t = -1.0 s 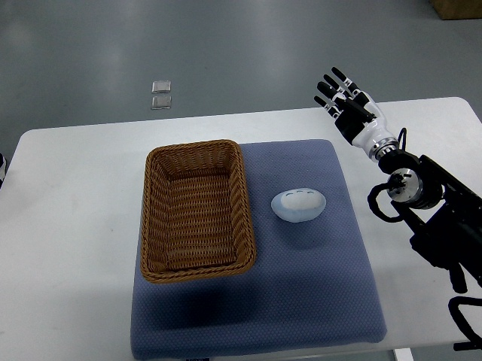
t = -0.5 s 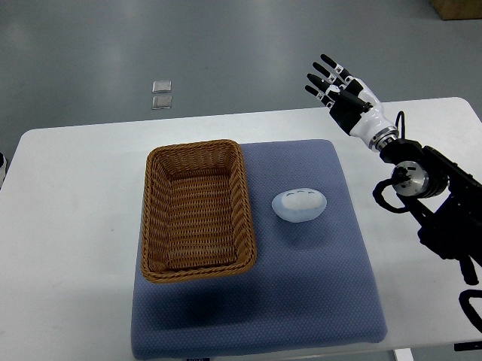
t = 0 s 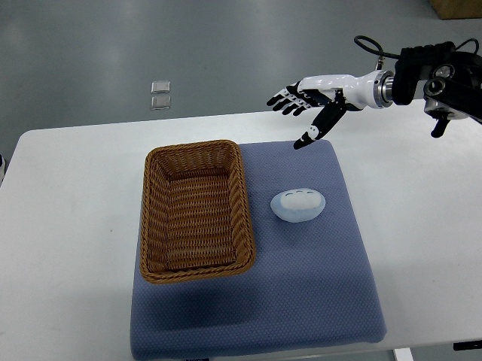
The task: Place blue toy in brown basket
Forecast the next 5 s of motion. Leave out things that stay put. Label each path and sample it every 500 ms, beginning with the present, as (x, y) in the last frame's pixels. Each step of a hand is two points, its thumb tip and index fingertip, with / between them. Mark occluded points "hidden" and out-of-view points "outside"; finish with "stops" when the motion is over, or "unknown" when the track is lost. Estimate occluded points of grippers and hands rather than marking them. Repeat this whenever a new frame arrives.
light blue oval plush toy: (298, 205) (298, 205) (298, 205) (299, 206) (293, 198) (256, 150) (206, 161) (202, 181) (210, 187) (202, 197) (200, 203)
five-fingered robot hand: (297, 146)/(269, 103) (300, 187)/(260, 154) (301, 206)/(264, 172) (306, 220)/(274, 187) (298, 212)/(275, 186) (257, 158)/(238, 130) (205, 167)/(187, 142) (200, 187)/(186, 162) (207, 195)/(196, 169) (199, 208)/(187, 179) (199, 216)/(185, 185)

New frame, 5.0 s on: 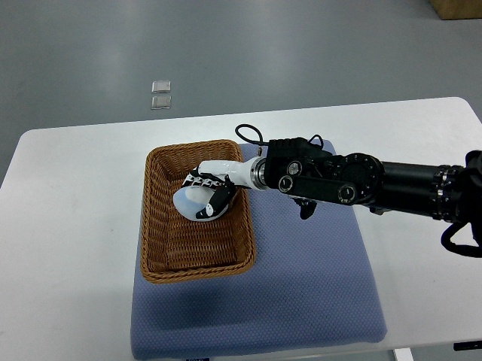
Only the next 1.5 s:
light blue oval plush toy: (200, 203) (192, 209) stops
five-fingered robot hand: (199, 216)/(185, 185) (186, 202)/(167, 159) (167, 106)/(164, 58) (300, 79)/(295, 50)

